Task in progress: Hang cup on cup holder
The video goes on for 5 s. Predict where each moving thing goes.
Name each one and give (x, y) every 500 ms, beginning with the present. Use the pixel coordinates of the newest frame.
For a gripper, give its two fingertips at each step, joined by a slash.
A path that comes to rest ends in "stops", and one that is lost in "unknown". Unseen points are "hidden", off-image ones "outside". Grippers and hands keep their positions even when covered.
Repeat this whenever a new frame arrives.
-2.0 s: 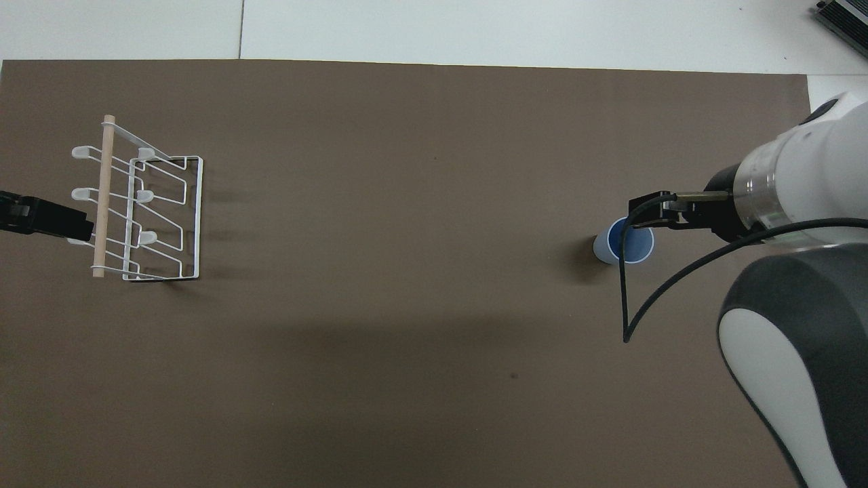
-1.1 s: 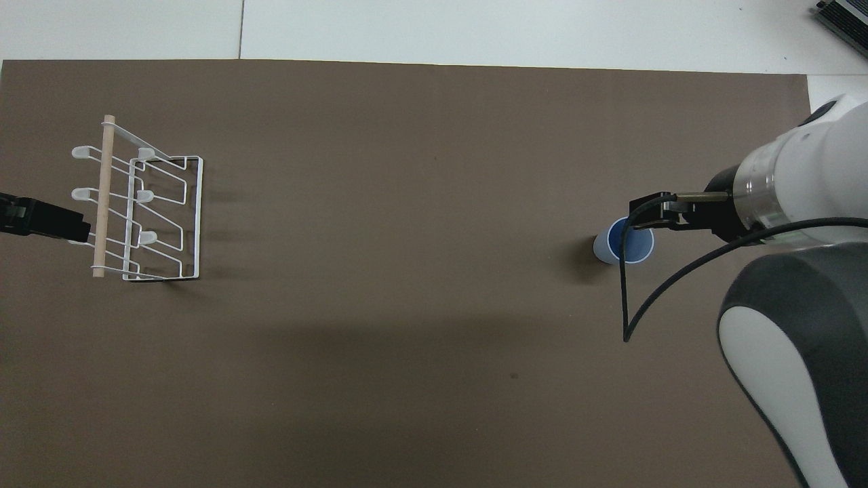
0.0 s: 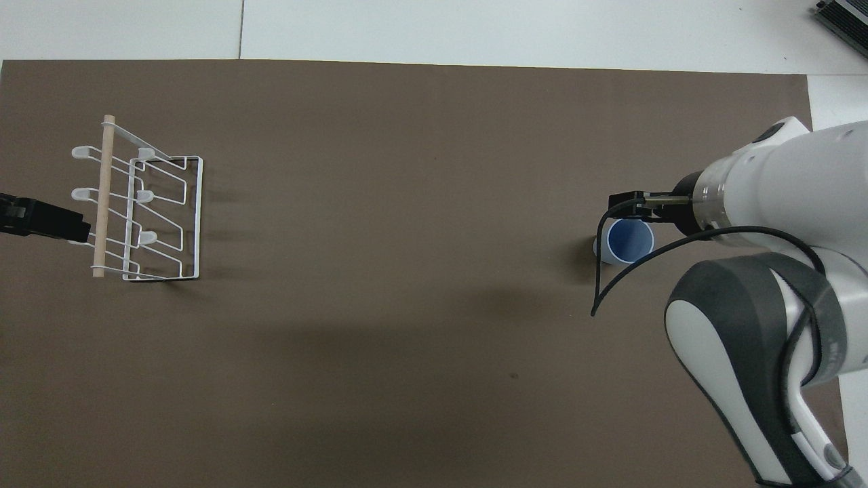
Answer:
light blue cup: (624, 243) (624, 243) (624, 243) (624, 243) (624, 243) (623, 242) (619, 238) (622, 234) (639, 221) (667, 214) (687, 227)
robot's right gripper: (680, 215)/(617, 211) (657, 216)/(599, 212) (622, 221)/(571, 219) (612, 230)/(562, 229) (616, 233)/(567, 233) (609, 238)/(567, 239) (591, 238)/(586, 238) (594, 240)/(590, 240) (616, 219)/(611, 219) (644, 213)/(639, 214) (667, 235)/(661, 236)

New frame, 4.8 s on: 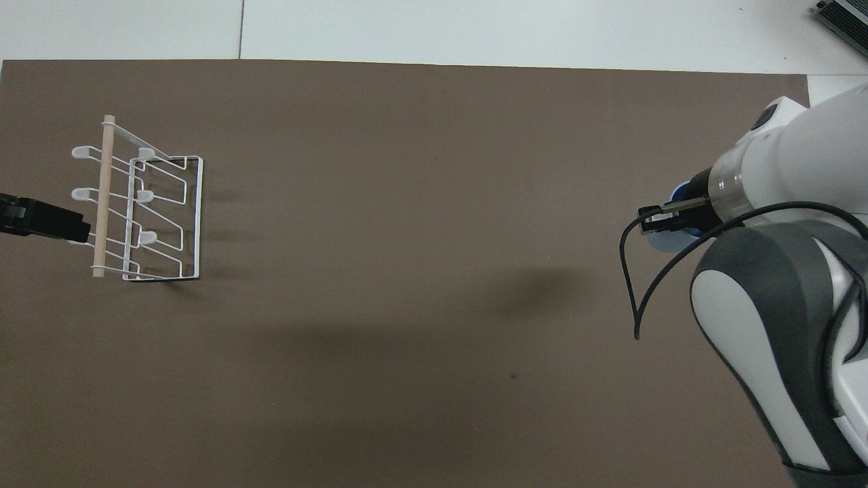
light blue cup: (684, 217) (689, 241) (650, 249) (595, 249) (527, 264) (466, 250) (420, 239) (397, 235) (386, 238) stops
robot's left gripper: (77, 231)/outside (79, 231)/(1, 219) (106, 233)/(30, 219) (159, 242)/(93, 222) (217, 275)/(177, 219) (299, 313)/(281, 242) (336, 304)/(323, 227) (340, 278)/(324, 199) (360, 276)/(341, 196) (375, 275)/(357, 206) (374, 271)/(358, 209)
robot's right gripper: (659, 224)/(653, 225) (671, 250)/(665, 252) (622, 261)/(617, 262) (576, 257)/(571, 258) (510, 253)/(506, 251) (448, 229)/(444, 224) (416, 207)/(414, 200) (394, 205)/(393, 198) (384, 209)/(383, 201) stops

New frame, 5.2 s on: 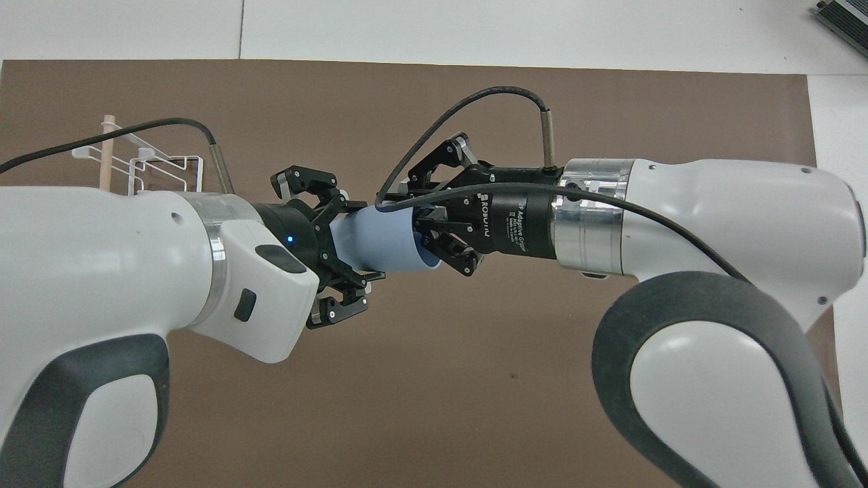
light blue cup: (382, 237) (350, 227) (288, 230) (220, 230) (183, 230) hidden (81, 146) hidden hidden hidden (171, 164)
robot's left gripper: (372, 270)/(356, 209) (346, 257)/(329, 198) (273, 264)/(260, 207) (193, 254)/(182, 196) (119, 245)/(110, 190) (115, 212)/(110, 160) (88, 181)/(82, 127) (74, 170)/(69, 117) (93, 174)/(86, 125) (92, 175)/(83, 119) (86, 174)/(73, 110)
robot's right gripper: (386, 211)/(383, 196) (390, 220)/(382, 185) (401, 208)/(391, 187) (470, 223)/(451, 219) (571, 226)/(548, 232) (671, 225)/(641, 231) (699, 234)/(640, 244) (688, 257)/(618, 261) stops

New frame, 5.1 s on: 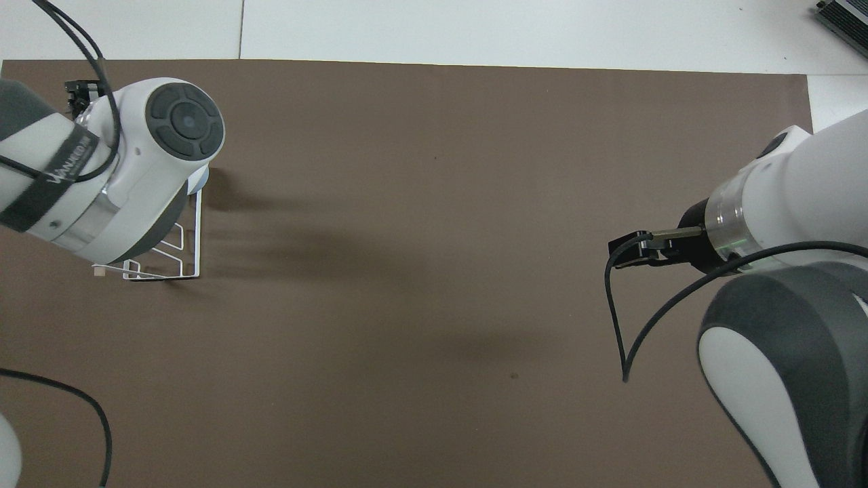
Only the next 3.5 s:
robot's left gripper: (86, 177)/(67, 112) (60, 218)/(8, 154) (94, 256)/(22, 211) (114, 262)/(40, 237) (100, 257)/(21, 242) (80, 247)/(1, 245) (89, 245)/(10, 242) (87, 246)/(6, 241)

